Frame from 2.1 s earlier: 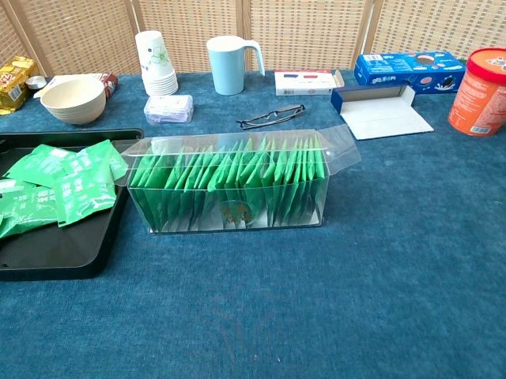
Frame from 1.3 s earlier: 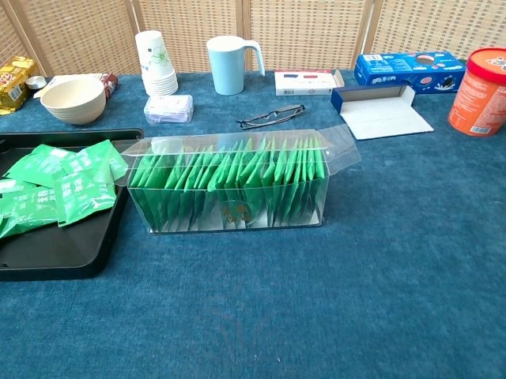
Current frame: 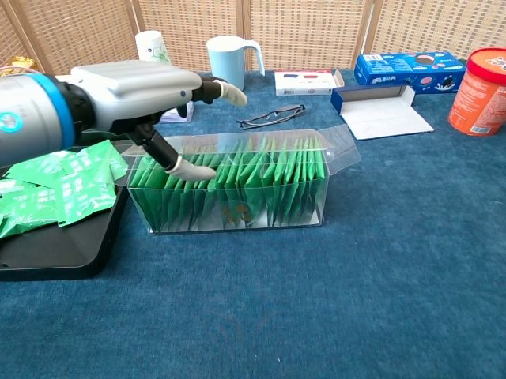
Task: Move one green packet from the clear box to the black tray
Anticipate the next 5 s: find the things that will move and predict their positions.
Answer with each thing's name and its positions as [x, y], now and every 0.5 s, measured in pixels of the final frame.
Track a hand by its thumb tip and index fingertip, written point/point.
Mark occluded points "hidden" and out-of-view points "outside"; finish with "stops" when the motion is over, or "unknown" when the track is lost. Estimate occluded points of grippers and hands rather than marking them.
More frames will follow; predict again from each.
clear plastic box with lid: [230, 182] [229, 182] [229, 174] [229, 170] stops
five-fingered robot hand: [214, 174]/[245, 103] [236, 167]/[259, 106] [244, 108]/[253, 71] [249, 71]/[234, 89] [256, 69]/[232, 109] [250, 63]/[239, 88] [239, 67]/[226, 74] [228, 80]/[225, 64] [208, 99]/[251, 55] [203, 157]/[249, 127] [216, 168]/[251, 145]

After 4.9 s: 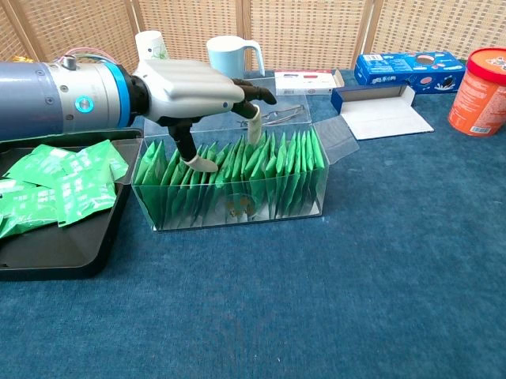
green packet: [238, 172] [238, 173] [236, 173] [236, 171] [239, 155] [253, 95] [205, 36] [38, 60] [5, 156] [18, 168] [18, 168]
small stack of green packets: [225, 174] [225, 175] [225, 175] [225, 174] [228, 159] [235, 103] [184, 48] [19, 74] [1, 170] [4, 231] [4, 231]
five-fingered robot hand: [217, 168]/[253, 144] [215, 169]/[245, 148] [217, 170]/[236, 155] [220, 164]/[232, 156] [221, 146]/[228, 136] [217, 84]/[228, 68] [158, 27]/[168, 11] outside outside outside outside

